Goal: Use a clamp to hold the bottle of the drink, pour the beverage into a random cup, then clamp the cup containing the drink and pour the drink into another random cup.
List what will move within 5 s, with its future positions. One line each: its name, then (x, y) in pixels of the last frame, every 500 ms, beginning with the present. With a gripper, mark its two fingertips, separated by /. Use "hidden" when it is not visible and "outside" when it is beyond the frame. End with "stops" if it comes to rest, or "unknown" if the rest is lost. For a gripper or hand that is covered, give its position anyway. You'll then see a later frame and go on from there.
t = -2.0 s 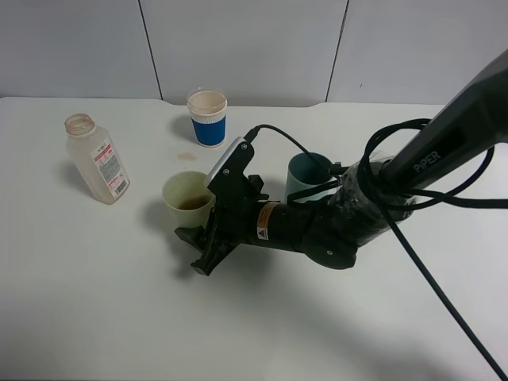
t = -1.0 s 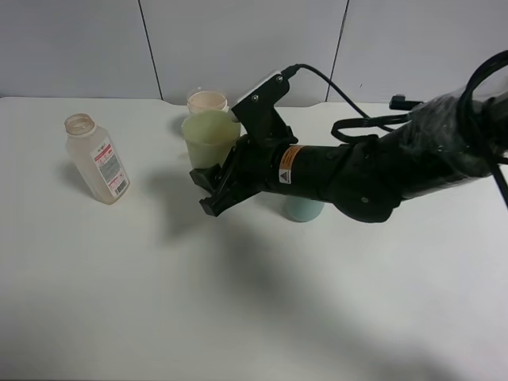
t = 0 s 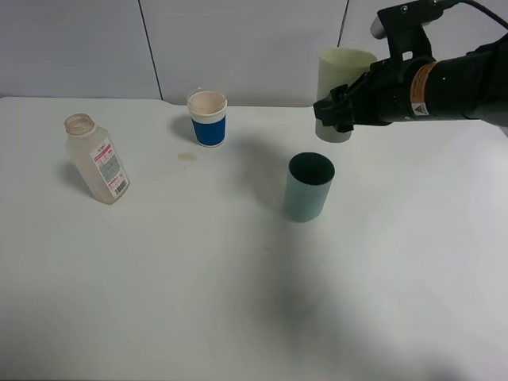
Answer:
light green plastic cup: (342, 94) (372, 81) (374, 76) (359, 81) (352, 85) (350, 86) (343, 89) (343, 91) (343, 93) (347, 91) (348, 93)
black robot gripper: (315, 108)/(328, 91) (341, 100)/(354, 81) (348, 101)/(359, 71) (340, 112)/(357, 68) (337, 118)/(354, 65) (341, 118)/(354, 62) (339, 119)/(348, 62) (342, 120)/(345, 62) (344, 121)/(343, 63) (350, 121)/(346, 63) (352, 121)/(345, 63)

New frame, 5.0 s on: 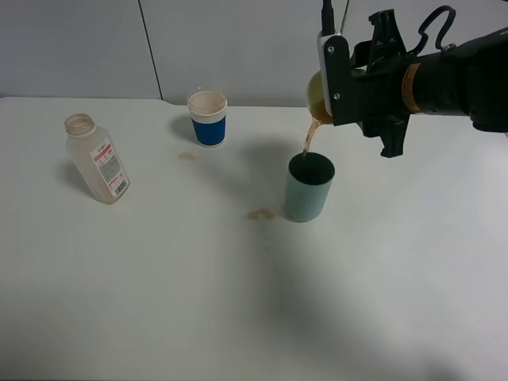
light green plastic cup: (348, 93) (348, 94) (347, 96) (347, 99) (343, 101) (329, 105) (285, 78) (240, 51) (194, 23) (164, 92) (158, 163)
black robot gripper: (352, 121)/(345, 64) (355, 122)/(344, 65) (358, 122)/(340, 67) (361, 122)/(337, 70) (362, 121)/(332, 74) (351, 121)/(316, 77) (293, 86)/(277, 53) (233, 48)/(237, 27) (173, 11)/(197, 2) (134, 117)/(159, 90) (140, 191)/(158, 162)

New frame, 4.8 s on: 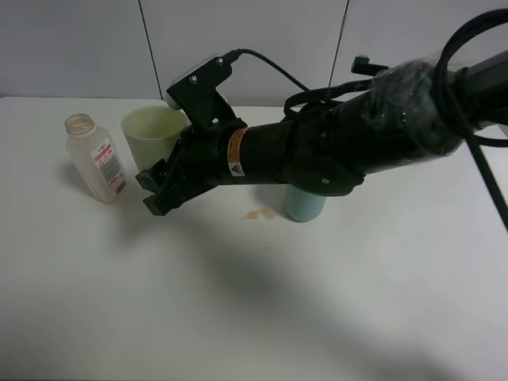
light green plastic cup: (159, 150) (158, 190) (156, 198) (156, 205) (158, 208) (160, 209) stops
black robot gripper: (137, 177)/(156, 148) (145, 219)/(160, 190) (146, 227)/(160, 197) (144, 233)/(159, 202) (145, 235)/(159, 204) (142, 240)/(162, 200) (137, 216)/(159, 179) (136, 155)/(162, 141) (210, 84)/(237, 64) (355, 59)/(379, 33) (494, 24)/(506, 5)

